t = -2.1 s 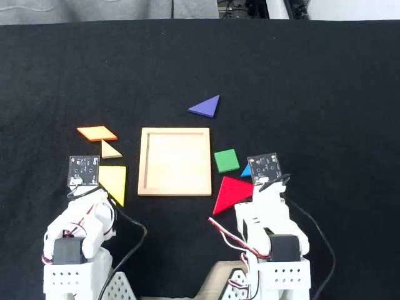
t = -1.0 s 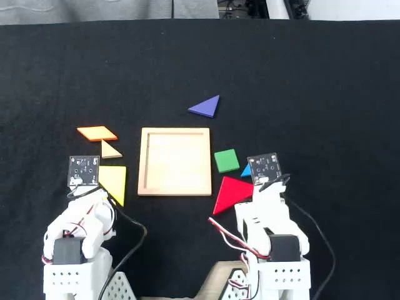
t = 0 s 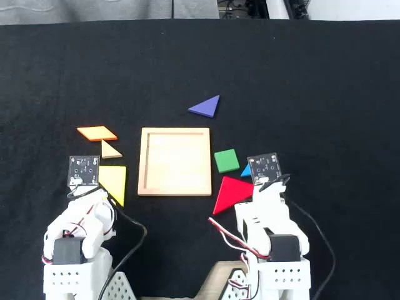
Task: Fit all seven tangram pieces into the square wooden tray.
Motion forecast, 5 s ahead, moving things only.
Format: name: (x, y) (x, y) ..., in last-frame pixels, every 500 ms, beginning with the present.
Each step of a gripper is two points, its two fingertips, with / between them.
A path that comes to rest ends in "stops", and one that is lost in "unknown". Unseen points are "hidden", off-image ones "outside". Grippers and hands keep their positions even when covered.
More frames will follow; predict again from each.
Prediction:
right gripper: (253, 182)/(258, 181) (253, 182)/(258, 181) (253, 182)/(258, 181) (253, 182)/(258, 181) (252, 180)/(257, 179) (250, 179)/(254, 177) (242, 178)/(246, 174) (240, 171)/(244, 165) (248, 170)/(253, 160) (239, 184)/(245, 171) (231, 199)/(238, 181)

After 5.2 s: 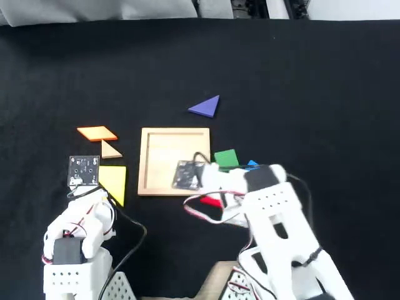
large red triangle: (227, 194) (227, 194) (227, 194) (227, 194) (226, 194) (222, 195) (220, 207) (219, 222) stops
right gripper: (227, 205)/(235, 186) (226, 204)/(236, 180) (228, 203)/(239, 176) (230, 204)/(240, 176) (230, 205)/(238, 179) (225, 204)/(233, 179) (225, 207)/(230, 181) (226, 211)/(227, 184) (224, 227)/(223, 201) (223, 232)/(222, 206) (222, 235)/(220, 209)

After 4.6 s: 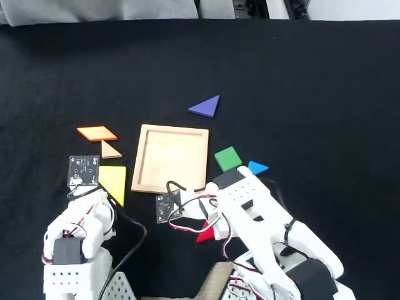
right gripper: (223, 232)/(222, 206) (222, 235)/(220, 210) (222, 237)/(219, 212) (223, 236)/(221, 212) (223, 236)/(223, 211) (222, 236)/(221, 213) stops

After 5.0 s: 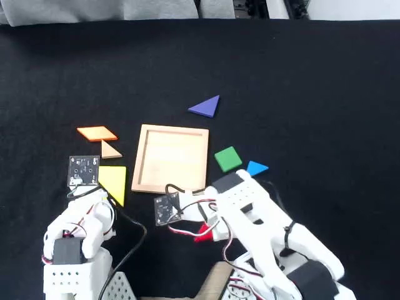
large red triangle: (217, 226) (196, 193) (173, 183) (166, 175) (167, 174) (168, 174) (168, 173) (169, 171) (170, 173) (171, 180) (171, 184)
right gripper: (220, 235)/(220, 216) (199, 203)/(200, 184) (174, 193)/(178, 173) (167, 182)/(173, 163) (168, 175)/(174, 156) (169, 168)/(175, 148) (170, 162)/(177, 145) (171, 157)/(177, 144) (172, 158)/(177, 147) (170, 161)/(175, 151) (183, 146)/(188, 137)

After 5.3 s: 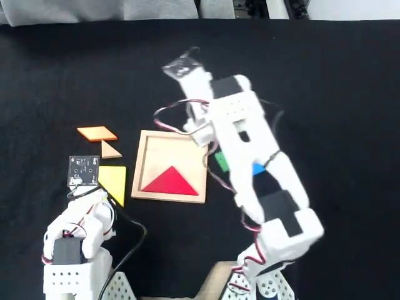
left gripper: (91, 181)/(96, 181) (89, 178)/(94, 178) (79, 165)/(84, 165) (69, 154)/(74, 153) (71, 144)/(80, 142) (84, 160)/(97, 147) (98, 187)/(110, 159) (99, 189)/(111, 161) (99, 194)/(111, 163) (100, 194)/(111, 163) (100, 190)/(113, 162)
right gripper: (204, 127)/(211, 121) (231, 135)/(240, 131) (232, 147)/(240, 143) (232, 147)/(240, 143) (232, 148)/(240, 144) (232, 148)/(240, 144) stops

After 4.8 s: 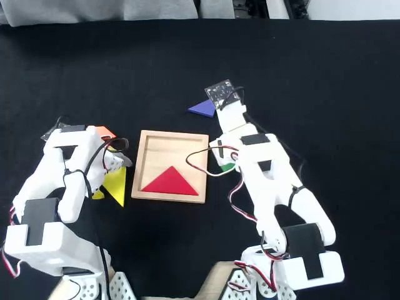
large yellow triangle: (112, 179) (112, 176) (112, 193) (108, 196) (107, 197) (107, 198) (103, 198) (96, 184) (111, 170) (143, 152) (152, 158)
left gripper: (100, 194)/(111, 163) (101, 183)/(117, 161) (99, 178)/(116, 164) (87, 168)/(104, 163) (92, 188)/(115, 182) (96, 197)/(121, 190) (92, 197)/(118, 191) (84, 184)/(110, 177) (99, 167)/(127, 163) (131, 149)/(158, 145) (141, 155)/(166, 151)

